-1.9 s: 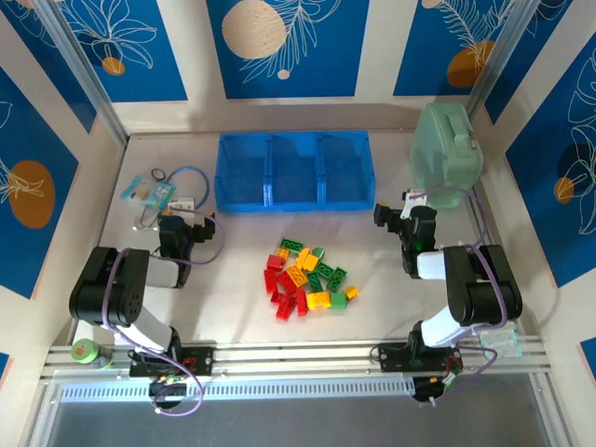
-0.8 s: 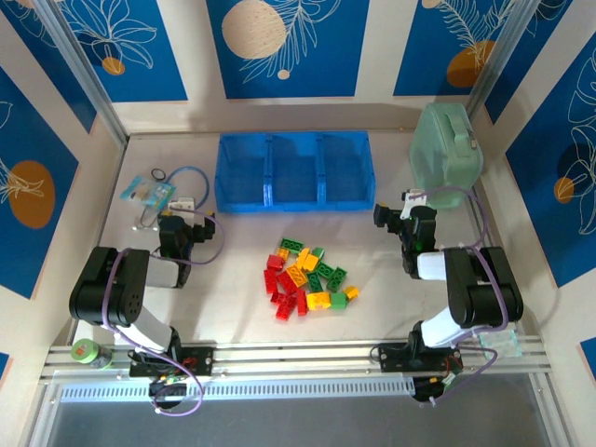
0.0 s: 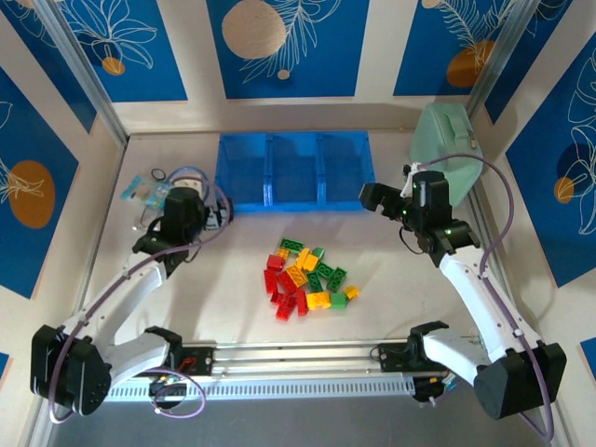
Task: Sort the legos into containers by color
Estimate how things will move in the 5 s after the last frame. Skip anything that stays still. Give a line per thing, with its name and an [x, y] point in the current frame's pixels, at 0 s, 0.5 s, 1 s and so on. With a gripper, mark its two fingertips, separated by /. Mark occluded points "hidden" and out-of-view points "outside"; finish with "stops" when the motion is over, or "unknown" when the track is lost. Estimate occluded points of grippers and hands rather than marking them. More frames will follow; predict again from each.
small red lego brick: [275, 263] [275, 263] [275, 263] hidden hidden hidden hidden hidden hidden hidden [250, 193]
robot's left gripper: [190, 205]/[224, 202] [230, 246]/[259, 248] [251, 265]/[273, 266] [265, 259]/[285, 261] [270, 260]/[286, 262] [267, 263]/[281, 265] [263, 256]/[275, 258] [256, 215]/[268, 215] [245, 185]/[256, 182] [238, 187]/[258, 182] [223, 186]/[249, 180]
robot's right gripper: [367, 192]/[397, 200] [347, 207]/[376, 209] [333, 222]/[355, 223] [329, 222]/[351, 223] [331, 227]/[353, 228] [332, 231]/[354, 232] [333, 231]/[355, 232] [335, 235]/[356, 236] [337, 239]/[358, 240] [335, 242]/[357, 244] [314, 246]/[335, 242]

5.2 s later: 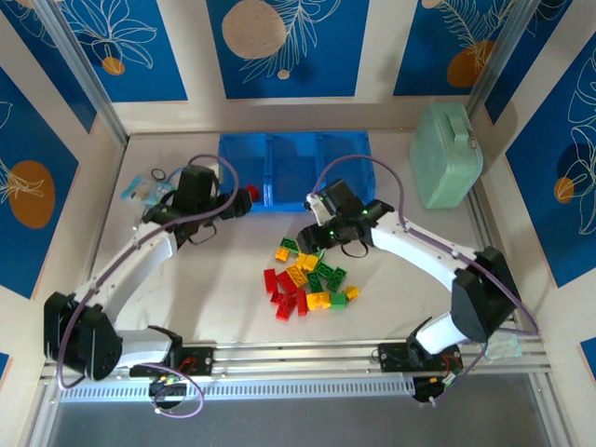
long green lego brick: [292, 246] [292, 246] [292, 246] [292, 246] [291, 247] [281, 215] hidden hidden [286, 193] stops
robot's left gripper: [220, 205]/[246, 199] [216, 244]/[240, 239] [217, 248]/[242, 244] [217, 249]/[242, 245] [216, 249]/[241, 245] [216, 249]/[241, 245] [223, 253]/[249, 251] [237, 260]/[263, 262] [255, 272]/[278, 274] [259, 281]/[279, 283] [266, 279]/[279, 280]
robot's right gripper: [304, 244]/[322, 236] [290, 243]/[304, 232] [292, 249]/[304, 235] [293, 253]/[304, 238] [294, 251]/[300, 242] [287, 226]/[293, 219] [289, 192]/[297, 187] [289, 191]/[303, 183] [299, 184]/[316, 176] [316, 206]/[333, 201] [323, 213]/[340, 209]

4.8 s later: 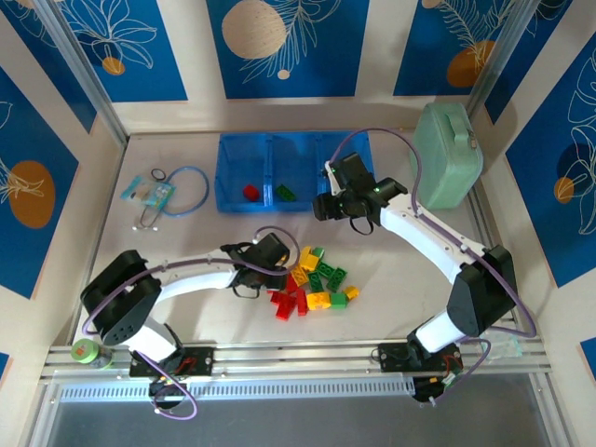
long red lego brick: [270, 280] hidden hidden hidden hidden hidden hidden hidden hidden hidden [239, 198]
robot's left gripper: [264, 280]/[280, 281] [263, 280]/[277, 281] [258, 283]/[271, 284] [260, 276]/[269, 277] [254, 253]/[263, 254] [239, 211]/[248, 210] [239, 188]/[248, 187] [234, 189]/[253, 186] [227, 206]/[247, 204] [226, 233]/[246, 232] [218, 245]/[238, 244]
robot's right gripper: [321, 208]/[338, 204] [327, 213]/[344, 210] [328, 213]/[346, 210] [330, 218]/[348, 215] [334, 222]/[351, 220] [333, 228]/[350, 226] [332, 231]/[349, 229] [325, 237]/[342, 234] [307, 247]/[327, 240] [286, 245]/[306, 237] [274, 236]/[295, 230]

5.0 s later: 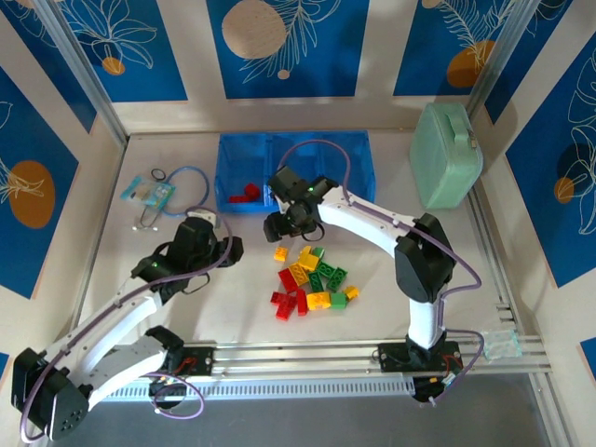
red lego brick: [282, 300] [282, 300] [282, 300] [282, 300] [282, 300] [282, 300] [282, 300] [282, 300] [267, 285] hidden hidden
long red lego brick: [288, 280] [288, 280] [288, 280] [288, 280] [288, 280] [288, 280] hidden hidden [280, 268] stops
robot's left gripper: [218, 245]/[238, 244] [214, 248]/[234, 246] [214, 251]/[234, 249] [214, 252]/[234, 250] [230, 259]/[249, 260] [255, 276]/[275, 281] [266, 288]/[287, 295] [269, 293]/[287, 298] [251, 281]/[267, 280] [233, 277]/[259, 275] [242, 277]/[268, 275]
robot's right gripper: [274, 236]/[295, 230] [271, 254]/[289, 248] [274, 261]/[291, 255] [277, 257]/[287, 253] [307, 203]/[318, 201] [344, 186]/[355, 186] [337, 180]/[358, 179] [344, 196]/[365, 196] [341, 202]/[362, 202] [334, 210]/[355, 210] [335, 213]/[355, 213]

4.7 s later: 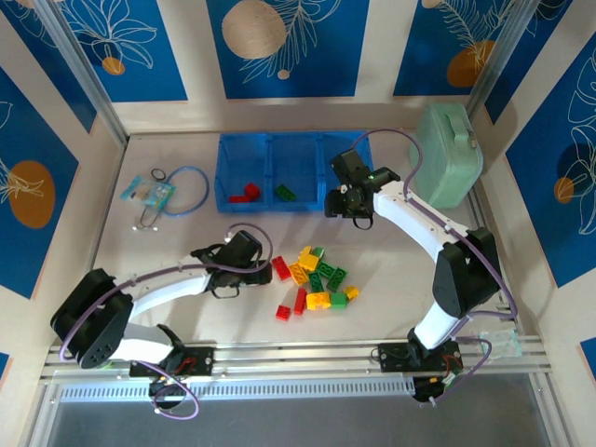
robot's left gripper: [238, 275]/[265, 273] [242, 277]/[267, 276] [244, 275]/[263, 275] [238, 220]/[256, 218] [237, 180]/[254, 177] [226, 178]/[253, 173] [227, 211]/[255, 211] [209, 228]/[237, 226] [204, 226]/[231, 224] [202, 228]/[229, 225] [200, 229]/[227, 226]
robot's right gripper: [334, 210]/[355, 210] [335, 217]/[356, 217] [335, 218]/[355, 218] [339, 224]/[359, 224] [336, 238]/[356, 237] [327, 245]/[347, 243] [282, 253]/[301, 245] [268, 268]/[284, 258] [269, 267]/[283, 258] [270, 266]/[286, 257] [274, 262]/[280, 259]

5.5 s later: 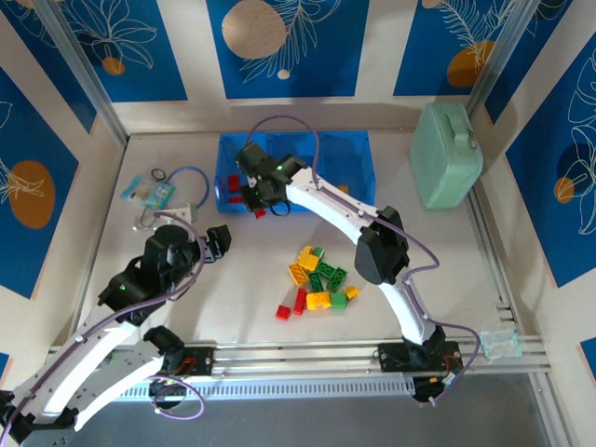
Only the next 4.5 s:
long red lego brick: [256, 206] [247, 186] [248, 188] [246, 164] [246, 164] [246, 164] [246, 164] [246, 164] [246, 164] hidden
small red lego brick: [283, 313] [283, 313] [283, 313] [283, 313] hidden hidden hidden hidden hidden [244, 188]
robot's left gripper: [196, 229]/[223, 227] [195, 230]/[222, 228] [196, 233]/[223, 231] [227, 249]/[253, 252] [263, 293]/[285, 306] [269, 306]/[288, 318] [270, 307]/[281, 313] [255, 265]/[265, 266] [236, 184]/[246, 182] [229, 178]/[251, 172]
robot's right gripper: [253, 204]/[260, 202] [238, 182]/[244, 179] [230, 166]/[248, 160] [272, 156]/[294, 151] [321, 189]/[344, 189] [329, 197]/[352, 197] [333, 199]/[356, 200] [339, 214]/[361, 215] [346, 224]/[368, 226] [349, 229]/[371, 231]

